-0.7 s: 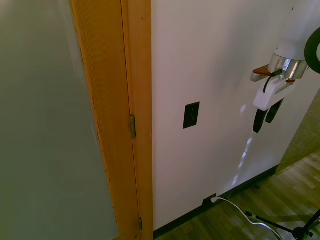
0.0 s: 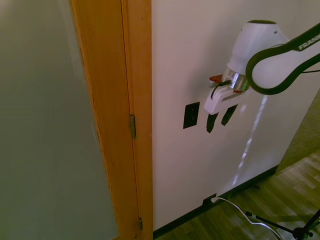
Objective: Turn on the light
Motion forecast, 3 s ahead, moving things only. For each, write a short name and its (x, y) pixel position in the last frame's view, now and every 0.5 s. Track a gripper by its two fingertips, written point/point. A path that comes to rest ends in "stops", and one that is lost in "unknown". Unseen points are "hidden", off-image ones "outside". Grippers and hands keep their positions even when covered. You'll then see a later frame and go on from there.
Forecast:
robot gripper: (209, 133)/(223, 125) (190, 128)/(206, 124) (186, 124)/(202, 120) (186, 124)/(195, 121) (188, 121)/(194, 120) (190, 119)/(194, 118) (192, 116)/(194, 116)

